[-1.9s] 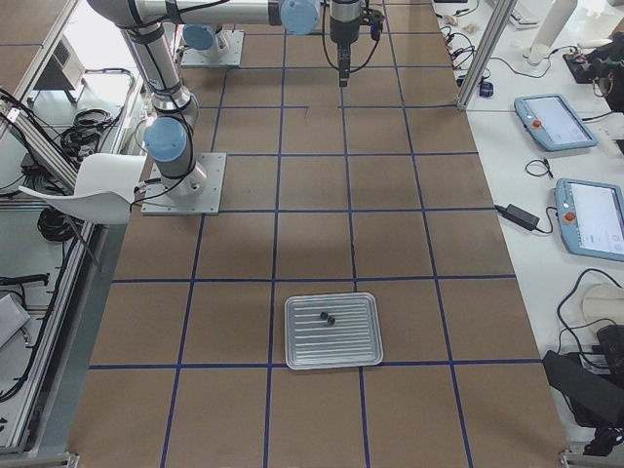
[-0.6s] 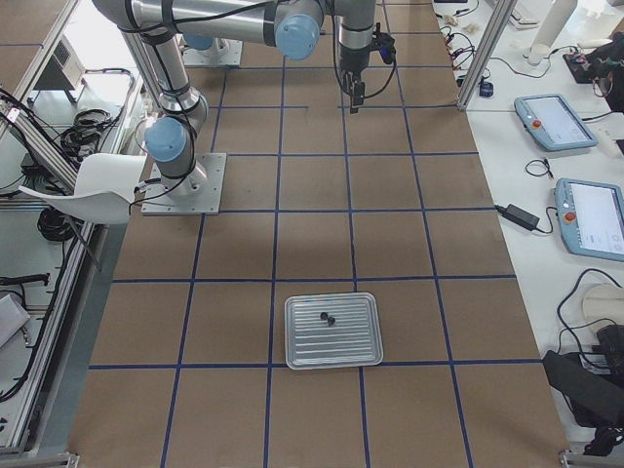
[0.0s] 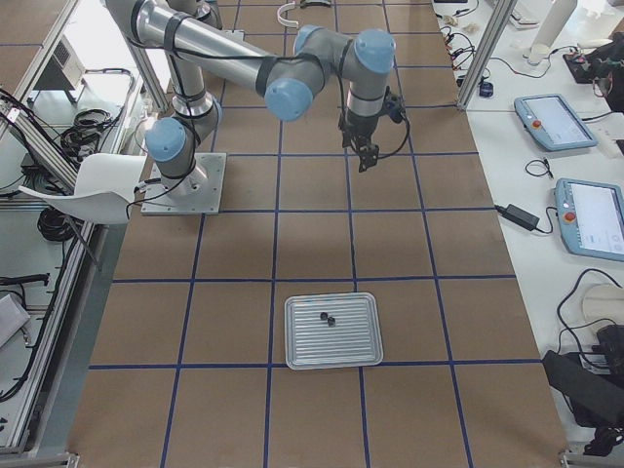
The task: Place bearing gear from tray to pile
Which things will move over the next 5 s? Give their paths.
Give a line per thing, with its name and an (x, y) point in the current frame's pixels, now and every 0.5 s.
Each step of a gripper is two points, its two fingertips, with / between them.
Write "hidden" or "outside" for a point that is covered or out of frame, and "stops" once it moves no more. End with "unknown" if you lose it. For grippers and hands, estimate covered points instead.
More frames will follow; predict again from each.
small black bearing gear: (331, 321) (331, 321) (331, 321) (331, 321) (331, 321) (331, 321) (331, 321) (332, 320) (344, 294) (384, 210) (383, 160)
robot's right gripper: (347, 169)/(365, 192) (344, 257)/(372, 274) (331, 292)/(362, 298) (324, 310)/(354, 305) (316, 323)/(344, 311) (317, 327)/(338, 314) (324, 329)/(338, 320) (328, 329)/(337, 323) (351, 300)/(361, 294) (379, 217)/(390, 216) (382, 147)/(390, 150)

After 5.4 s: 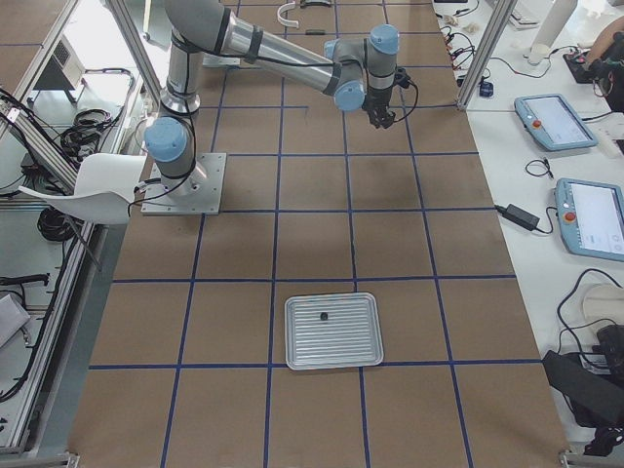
small black bearing gear: (380, 126) (368, 120) (356, 114) (343, 107) (343, 107) (343, 107) (343, 107) (343, 107) (344, 106) (345, 105) (348, 91)
small black bearing gear: (324, 316) (324, 316) (324, 316) (324, 316) (324, 316) (324, 316) (324, 316) (324, 318) (326, 323) (328, 328) (334, 324)
robot's left gripper: outside outside outside outside outside (344, 33)/(346, 45) (347, 71)/(350, 84) (343, 93)/(345, 108) (344, 98)/(345, 111) (343, 105)/(343, 109) (348, 95)/(348, 99)
robot's right gripper: (367, 117)/(372, 122) (345, 100)/(348, 105) (340, 102)/(343, 109) (351, 94)/(358, 108) (375, 113)/(386, 129) (384, 175)/(397, 195) (342, 258)/(354, 286) (325, 295)/(339, 323) (325, 302)/(338, 328) (325, 311)/(331, 323) (322, 315)/(326, 322)

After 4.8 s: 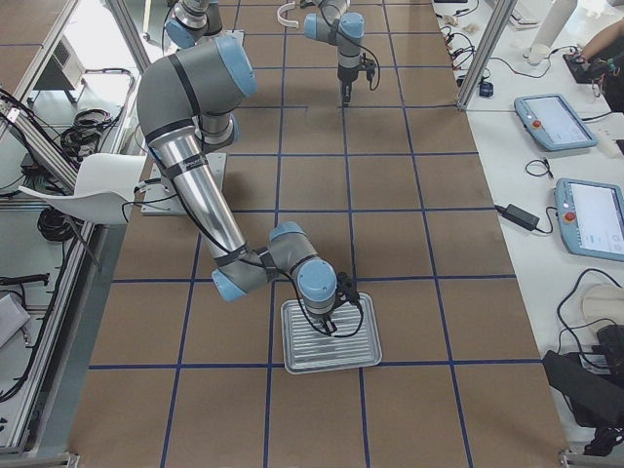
small black bearing gear: (345, 104) (352, 74) hidden hidden hidden hidden hidden hidden hidden hidden hidden
small black bearing gear: (329, 331) (342, 301) (353, 218) (363, 134) (352, 107) (348, 105) stops
robot's left gripper: (345, 103)/(346, 106) (353, 62)/(353, 66) (350, 23)/(350, 27) (336, 13)/(335, 16) (324, 17)/(324, 19) (328, 11)/(327, 18) (345, 4)/(343, 15) (353, 27)/(354, 39) (350, 65)/(354, 78) (342, 94)/(346, 108) (342, 104)/(343, 113)
robot's right gripper: (321, 316)/(325, 323) (335, 297)/(339, 304) (356, 214)/(360, 220) (362, 129)/(364, 135) (349, 101)/(349, 105) (346, 103)/(346, 107) (352, 89)/(353, 104) (365, 77)/(366, 93) (350, 59)/(349, 76) (327, 61)/(326, 79) (325, 61)/(325, 79)

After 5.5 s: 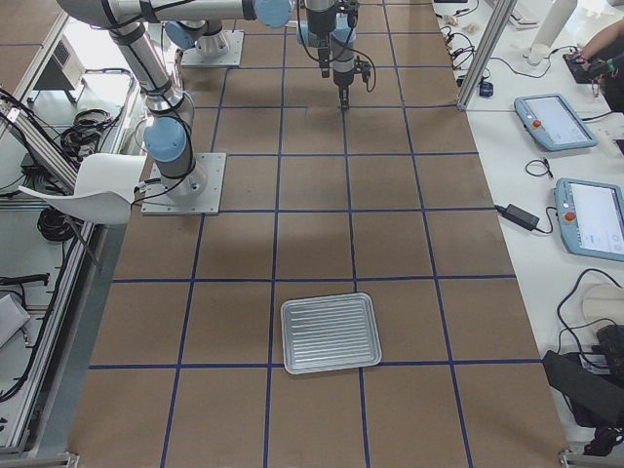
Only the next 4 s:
small black bearing gear: (345, 107) (355, 78) hidden hidden hidden hidden hidden hidden hidden
robot's left gripper: (346, 105)/(347, 108) (356, 72)/(356, 75) (349, 26)/(348, 29) (330, 7)/(330, 9) (321, 9)/(320, 11) (318, 15)/(318, 17) (319, 16)/(319, 18) (328, 4)/(325, 10) outside

